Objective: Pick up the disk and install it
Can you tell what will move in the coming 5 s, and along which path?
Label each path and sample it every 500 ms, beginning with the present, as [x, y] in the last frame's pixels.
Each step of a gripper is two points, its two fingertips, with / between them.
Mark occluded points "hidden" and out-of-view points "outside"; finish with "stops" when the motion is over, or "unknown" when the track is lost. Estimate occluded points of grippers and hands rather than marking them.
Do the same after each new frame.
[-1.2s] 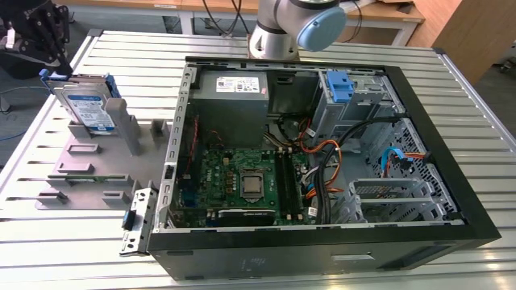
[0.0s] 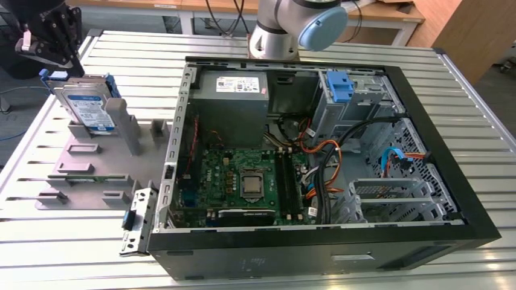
gripper: [79, 75]/[79, 75] [79, 75]/[79, 75] [79, 75]/[79, 75] [82, 71]/[77, 79] [84, 68]/[74, 81] [86, 63]/[70, 84] [85, 64]/[71, 84] [84, 65]/[72, 85] [85, 68]/[75, 88] [86, 72]/[78, 93] [87, 76]/[81, 96]

